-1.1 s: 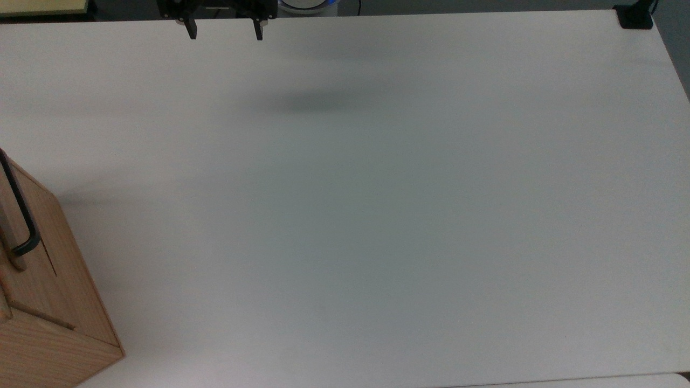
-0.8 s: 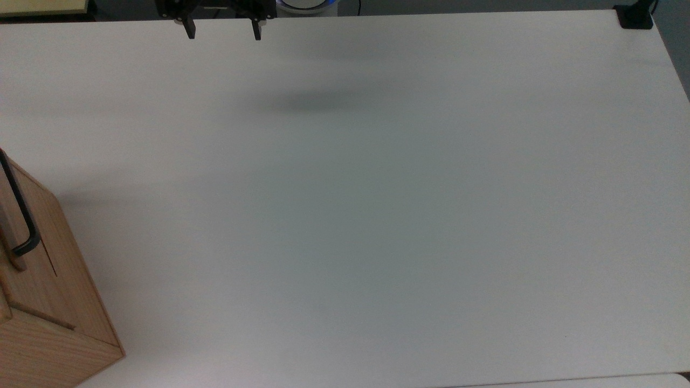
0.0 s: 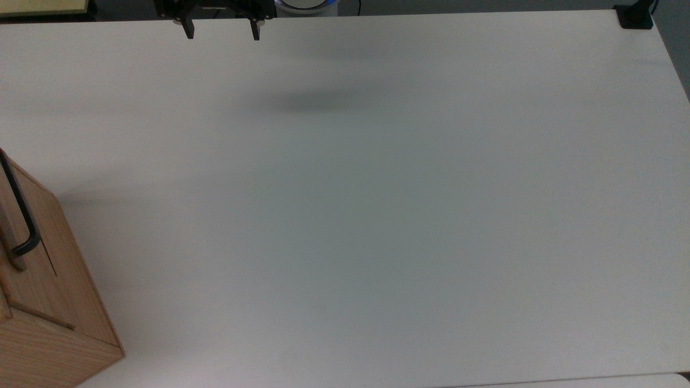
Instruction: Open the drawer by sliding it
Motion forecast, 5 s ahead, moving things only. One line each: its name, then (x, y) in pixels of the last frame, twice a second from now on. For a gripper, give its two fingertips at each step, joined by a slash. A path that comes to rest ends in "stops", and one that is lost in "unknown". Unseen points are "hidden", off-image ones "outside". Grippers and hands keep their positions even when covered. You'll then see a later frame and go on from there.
wooden drawer with black handle: (24, 248) (24, 248) (24, 248) (24, 248) (24, 248) (24, 248) (24, 248) (32, 236) (56, 204) (73, 184) (73, 184)
gripper: (194, 38)/(254, 39) (192, 40)/(252, 41) (155, 79)/(220, 70) (44, 138)/(115, 134) outside/(43, 164) outside/(17, 181) outside/(9, 182) outside/(35, 167) (69, 135)/(106, 131) (168, 135)/(184, 131) (204, 113)/(238, 108)

